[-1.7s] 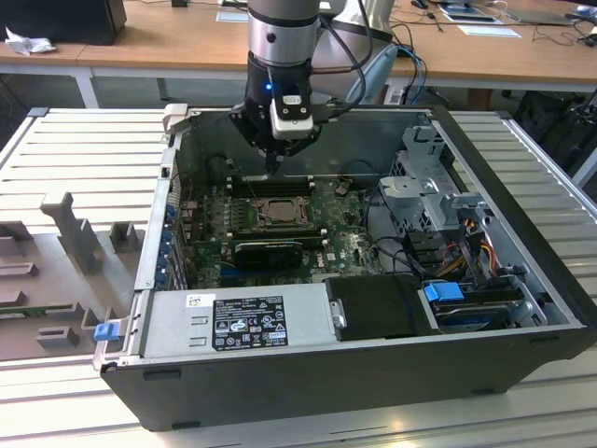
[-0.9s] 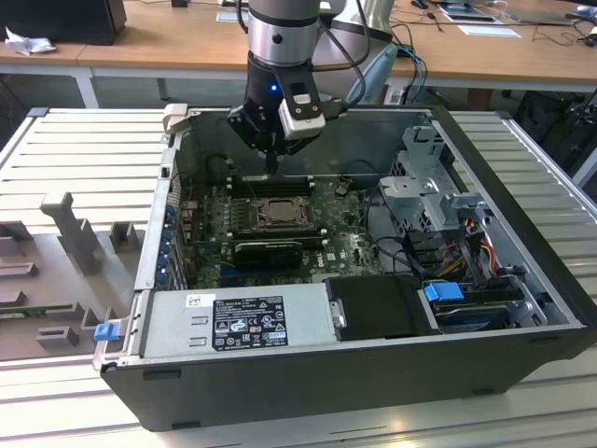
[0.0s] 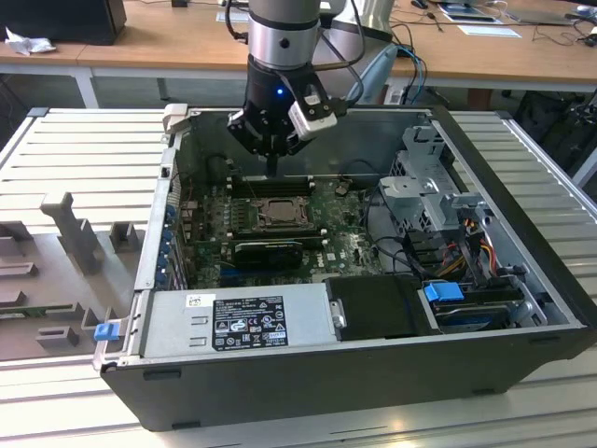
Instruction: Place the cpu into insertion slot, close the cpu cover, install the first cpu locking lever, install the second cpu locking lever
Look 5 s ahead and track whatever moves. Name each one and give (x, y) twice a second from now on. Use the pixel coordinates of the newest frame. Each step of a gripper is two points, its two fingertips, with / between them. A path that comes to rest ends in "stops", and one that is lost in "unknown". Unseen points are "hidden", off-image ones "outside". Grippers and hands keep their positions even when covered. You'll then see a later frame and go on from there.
metal cpu locking lever: (249, 185) (249, 185) (249, 185) (249, 185) (249, 185) (250, 184) (252, 184) (255, 183) (258, 183) (263, 184) (272, 189)
gripper: (271, 175)/(270, 175) (258, 178)/(258, 178) (238, 180)/(237, 180) (233, 180)/(232, 180) (234, 175)/(233, 175) (239, 175)/(239, 175) (242, 175)/(241, 175) (247, 175)/(246, 175) (251, 175)/(251, 175) (259, 175)/(258, 175) (268, 175)/(268, 175)

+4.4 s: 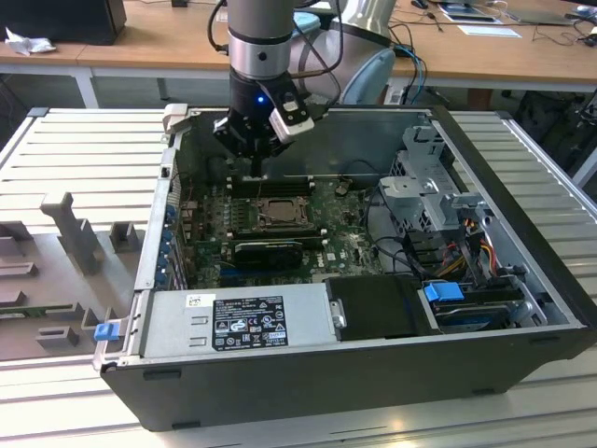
metal cpu locking lever: (261, 183) (271, 188) (276, 190) (276, 190) (276, 191) (277, 192) (278, 193) (279, 194) (279, 195) stops
gripper: (256, 175)/(256, 175) (268, 176)/(268, 176) (269, 176)/(268, 176) (276, 179)/(276, 179) (279, 184)/(278, 184) (281, 187)/(281, 187) (284, 188)/(283, 188) (286, 189)/(286, 189) (288, 192)/(288, 192) (288, 195)/(288, 195) (288, 197)/(288, 197)

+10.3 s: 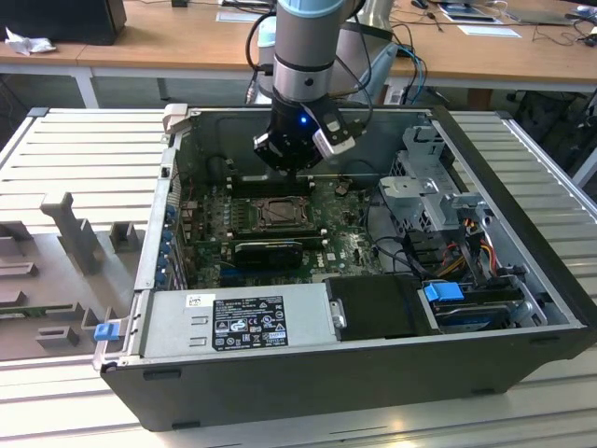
gripper: (290, 185)/(289, 185) (290, 185)/(289, 185) (290, 186)/(290, 186) (290, 188)/(290, 188) (290, 189)/(290, 189) (291, 191)/(290, 191) (291, 192)/(290, 192) (291, 193)/(291, 193) stops

